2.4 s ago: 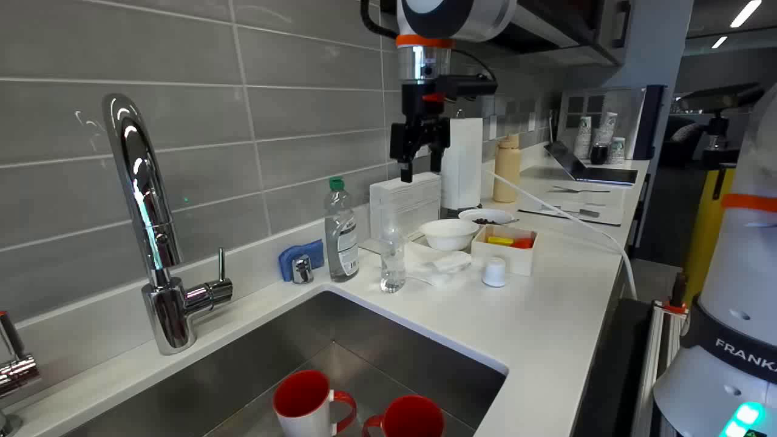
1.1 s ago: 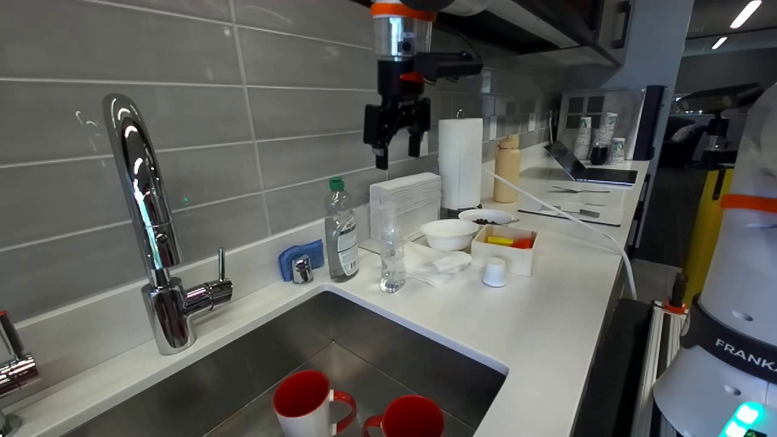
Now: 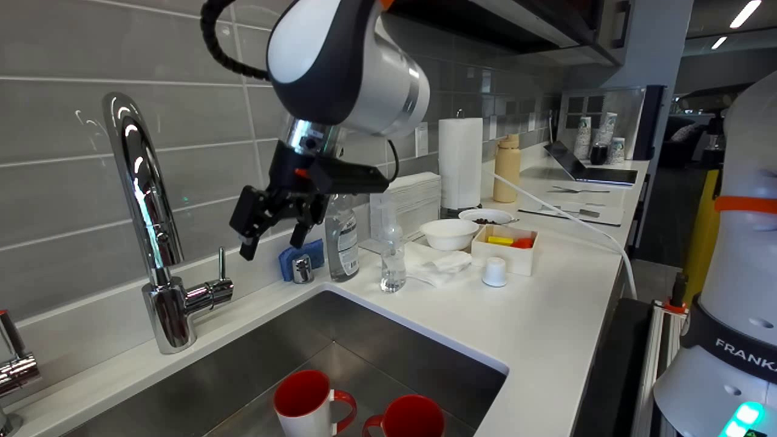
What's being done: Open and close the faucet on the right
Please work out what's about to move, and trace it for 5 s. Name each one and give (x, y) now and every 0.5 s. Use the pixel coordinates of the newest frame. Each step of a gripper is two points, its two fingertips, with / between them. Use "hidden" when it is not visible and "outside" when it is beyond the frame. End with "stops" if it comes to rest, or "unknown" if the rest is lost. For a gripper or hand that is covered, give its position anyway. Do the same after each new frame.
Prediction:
gripper: (293, 247)/(248, 257) (262, 263)/(218, 272) (263, 261)/(225, 269) (246, 266)/(207, 273) (234, 268)/(197, 274) (213, 265)/(201, 267) (209, 260)/(209, 260) (218, 268)/(218, 268) (231, 277)/(231, 277) (237, 281)/(237, 281) (228, 286)/(228, 286)

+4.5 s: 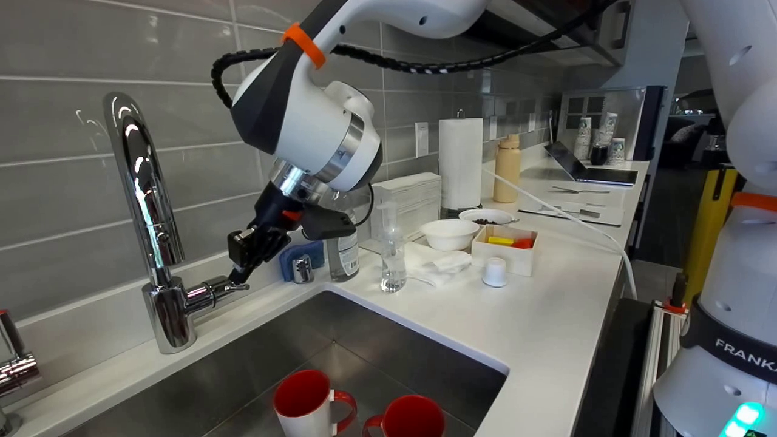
gripper: (237, 281)/(237, 281) (228, 288)/(228, 288) (238, 293)/(238, 293) (240, 293)/(240, 293) (247, 283)/(247, 283) (246, 282)/(246, 282) (239, 266)/(239, 266) (255, 261)/(255, 261) (253, 273)/(253, 273) (244, 283)/(244, 283) (236, 291)/(236, 291)

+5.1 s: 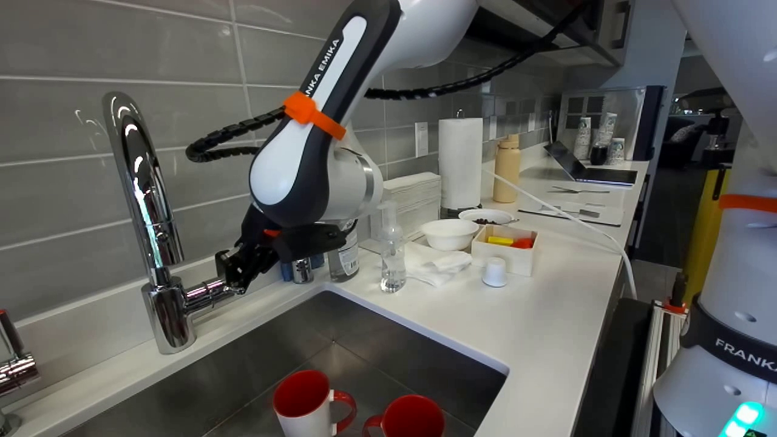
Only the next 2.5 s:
gripper: (236, 291)/(236, 291) (236, 291)/(236, 291) (231, 278)/(231, 278) (241, 225)/(240, 225) (290, 184)/(266, 190) (316, 164)/(284, 176)

